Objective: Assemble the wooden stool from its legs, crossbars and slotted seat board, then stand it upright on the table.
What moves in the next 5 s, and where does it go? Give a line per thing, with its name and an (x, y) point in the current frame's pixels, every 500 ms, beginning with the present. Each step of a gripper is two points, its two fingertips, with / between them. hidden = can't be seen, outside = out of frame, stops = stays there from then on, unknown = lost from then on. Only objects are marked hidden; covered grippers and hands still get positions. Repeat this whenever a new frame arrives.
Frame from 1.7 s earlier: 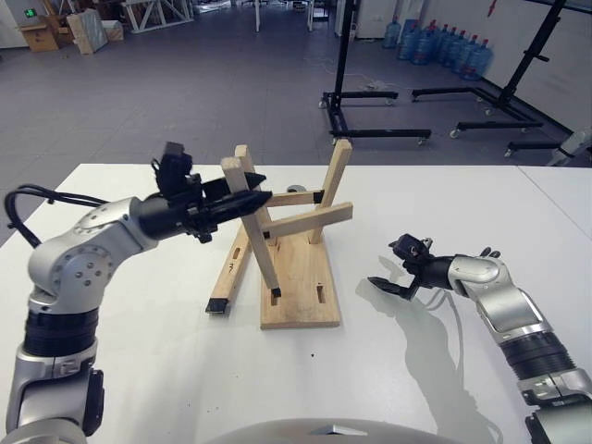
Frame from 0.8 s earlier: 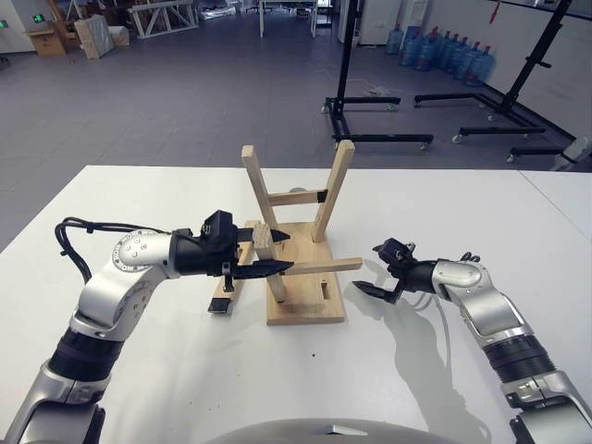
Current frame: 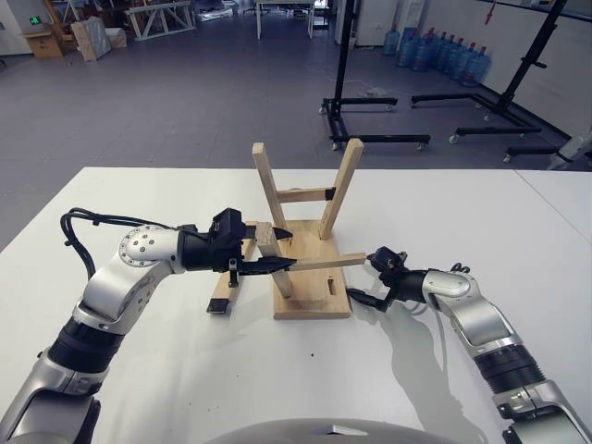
wooden stool leg marked 3: (234, 265) (233, 264) (232, 264) (231, 264) (229, 265) (238, 167) (262, 56) (314, 81) (325, 99) (332, 109) (344, 110)
left gripper: (293, 235)/(297, 261) (263, 248)/(276, 266) (233, 261)/(255, 272) (216, 270)/(241, 275) (217, 272)/(237, 276) (221, 178)/(245, 183) (237, 76)/(267, 84) (279, 118)/(302, 131) (294, 143)/(316, 160) (299, 150)/(319, 170) (304, 152)/(321, 172)
right gripper: (366, 257)/(345, 290) (364, 256)/(343, 288) (361, 255)/(340, 287) (360, 255)/(338, 286) (360, 256)/(338, 287) (380, 157)/(372, 164) (390, 47)/(400, 24) (332, 80)/(349, 51) (329, 64)/(354, 30) (313, 49)/(334, 29) (322, 56)/(332, 46)

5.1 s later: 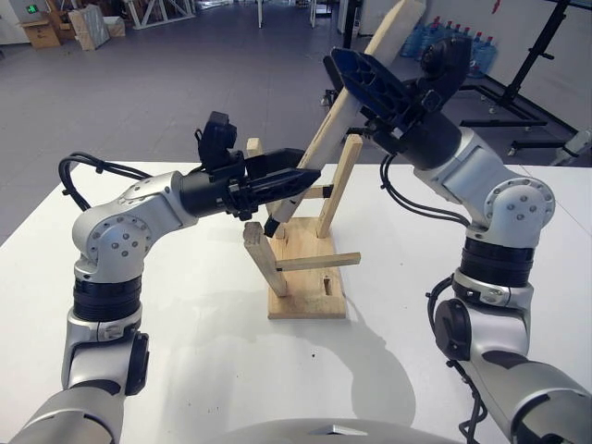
slotted wooden seat board: (305, 265) (305, 265) (305, 265) (305, 265) (305, 265) (305, 265) (305, 265) (305, 265) (302, 266) (294, 267) (281, 253)
wooden stool leg: (266, 260) (266, 260) (266, 260) (266, 260) (266, 260) (266, 260) (266, 260) (266, 260) (260, 260) (247, 255) (229, 231)
wooden crossbar: (317, 262) (317, 262) (317, 262) (317, 262) (317, 262) (317, 262) (317, 262) (317, 262) (312, 263) (299, 261) (276, 240)
wooden stool leg marked 3: (347, 110) (414, 129) (420, 228) (411, 241) (382, 251) (381, 251) (380, 251) (379, 252) (371, 255) (352, 258) (321, 241)
wooden stool leg: (265, 189) (265, 189) (265, 189) (265, 189) (265, 189) (265, 189) (265, 189) (265, 189) (265, 189) (262, 188) (257, 176)
wooden stool leg: (339, 186) (339, 186) (339, 186) (339, 186) (339, 186) (339, 186) (339, 186) (339, 186) (338, 187) (335, 189) (326, 178)
wooden crossbar: (302, 192) (302, 192) (302, 192) (302, 192) (302, 192) (302, 192) (302, 192) (302, 192) (300, 193) (297, 194) (290, 182)
left gripper: (305, 152)/(321, 173) (205, 30)/(236, 19) (144, 127)/(177, 114) (154, 148)/(181, 137) (172, 145)/(200, 138) (173, 145)/(202, 138) (176, 145)/(206, 138) (180, 145)/(209, 139) (184, 149)/(213, 144) (186, 142)/(219, 140) (207, 77)/(255, 127)
right gripper: (325, 57)/(333, 49) (406, 81)/(401, 89) (407, 188)/(408, 197) (401, 204)/(403, 227) (372, 216)/(370, 239) (369, 218)/(369, 241) (366, 220)/(367, 243) (364, 222)/(366, 246) (354, 229)/(356, 256) (332, 233)/(332, 258) (304, 213)/(299, 234)

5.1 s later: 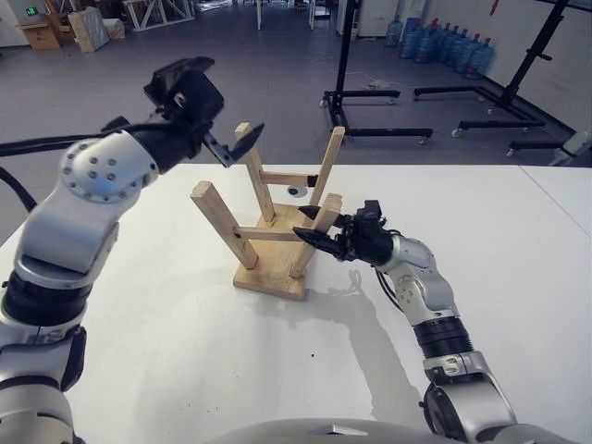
slotted wooden seat board: (278, 249) (268, 242) (264, 241) (266, 242) (269, 244) (268, 245) (266, 247) (267, 248) (270, 249) (278, 261) (285, 270)
wooden stool leg: (226, 226) (215, 214) (210, 210) (212, 214) (216, 218) (215, 220) (215, 221) (216, 222) (218, 223) (221, 218) (226, 208)
wooden crossbar: (271, 235) (256, 225) (251, 222) (255, 227) (262, 233) (261, 234) (260, 235) (261, 236) (264, 238) (248, 240) (232, 238)
wooden stool leg marked 3: (314, 237) (295, 231) (287, 230) (293, 232) (304, 234) (302, 235) (299, 236) (299, 238) (302, 240) (271, 256) (235, 267)
wooden stool leg: (256, 173) (253, 166) (251, 165) (250, 166) (249, 166) (247, 168) (246, 170) (247, 171) (251, 172) (279, 181) (310, 190)
wooden stool leg: (324, 175) (316, 173) (313, 174) (314, 174) (317, 172) (315, 173) (313, 174) (314, 175) (318, 178) (339, 204) (355, 234)
wooden crossbar: (289, 179) (284, 175) (281, 175) (281, 175) (281, 175) (280, 176) (278, 178) (279, 179) (283, 181) (304, 198) (324, 216)
left gripper: (213, 61)/(264, 124) (235, 102)/(264, 162) (249, 143)/(267, 196) (187, 157)/(220, 191) (79, 152)/(139, 162) (116, 171)/(167, 182) (153, 190)/(194, 201) (156, 199)/(192, 212) (125, 201)/(159, 218) (170, 179)/(202, 191) (209, 131)/(239, 140)
right gripper: (298, 208)/(292, 228) (280, 202)/(272, 221) (272, 201)/(264, 221) (278, 204)/(271, 225) (288, 207)/(281, 228) (284, 209)/(278, 229) (280, 210)/(274, 231) (295, 213)/(290, 237) (337, 217)/(331, 250) (310, 220)/(301, 261) (302, 195)/(291, 237)

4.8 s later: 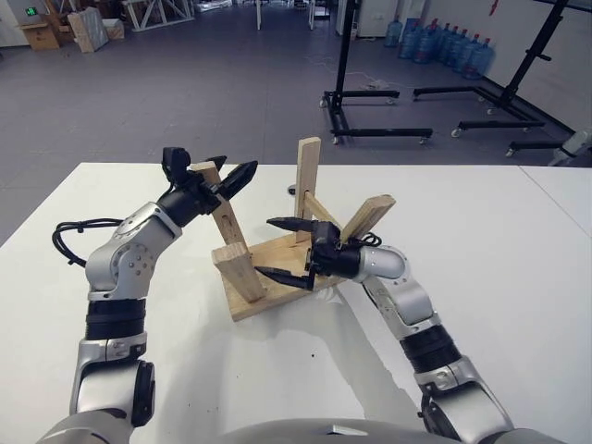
slotted wooden seat board: (286, 273) (283, 267) (280, 262) (281, 264) (282, 264) (282, 264) (289, 284) (291, 297) stops
wooden stool leg: (223, 212) (230, 201) (237, 193) (240, 194) (240, 194) (240, 194) (243, 212) (244, 226) stops
wooden crossbar: (232, 242) (233, 231) (234, 222) (237, 223) (237, 223) (238, 223) (247, 228) (252, 235) stops
wooden stool leg marked 3: (240, 272) (227, 259) (218, 248) (223, 247) (223, 248) (224, 249) (232, 228) (237, 218) stops
wooden stool leg: (305, 190) (316, 191) (325, 192) (327, 194) (327, 194) (327, 194) (332, 211) (332, 226) stops
wooden stool leg: (358, 229) (351, 240) (345, 248) (345, 249) (345, 248) (346, 248) (344, 227) (339, 218) stops
wooden crossbar: (324, 215) (325, 218) (327, 221) (328, 222) (329, 222) (329, 221) (325, 228) (320, 237) stops
left gripper: (227, 156)/(257, 162) (181, 94)/(212, 107) (153, 87)/(179, 110) (189, 253)/(192, 294) (208, 240)/(213, 271) (227, 227)/(234, 248) (238, 193)/(245, 196) (240, 182)/(247, 174) (235, 207)/(244, 211) (230, 241)/(243, 264) (225, 275)/(241, 317)
right gripper: (266, 221)/(254, 267) (354, 157)/(345, 191) (420, 135)/(414, 162) (395, 251)/(392, 283) (370, 240)/(367, 265) (344, 229)/(342, 246) (336, 196)/(332, 199) (341, 191)/(335, 176) (348, 216)/(342, 211) (352, 247)/(345, 266) (356, 277)/(349, 322)

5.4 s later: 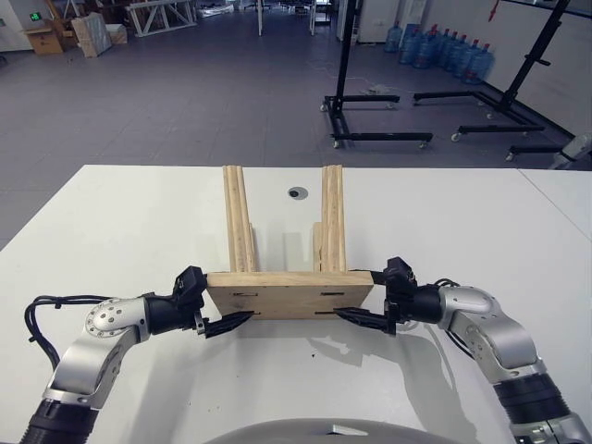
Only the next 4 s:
slotted wooden seat board: (290, 296) (294, 249) (296, 198) (292, 156) (292, 155) (286, 160) stops
wooden stool leg: (243, 228) (246, 214) (247, 207) (245, 217) (244, 220) stops
wooden stool leg marked 3: (237, 220) (242, 191) (246, 168) hidden hidden (247, 179) stops
wooden stool leg: (329, 228) (331, 215) (332, 208) (333, 214) (334, 217) (327, 225) stops
wooden stool leg: (336, 219) (336, 192) (337, 170) hidden (323, 170) (320, 181) stops
left gripper: (237, 280)/(254, 313) (238, 244)/(250, 259) (239, 202)/(246, 200) (239, 158)/(244, 146) (236, 152)/(240, 140) (197, 150)/(212, 143) (117, 144)/(164, 147) (64, 151)/(133, 158) (114, 208)/(171, 198)
right gripper: (345, 273)/(333, 310) (354, 240)/(345, 257) (358, 201)/(352, 200) (350, 156)/(344, 148) (348, 150)/(341, 142) (369, 156)/(349, 152) (434, 152)/(381, 157) (480, 157)/(403, 167) (446, 202)/(385, 196)

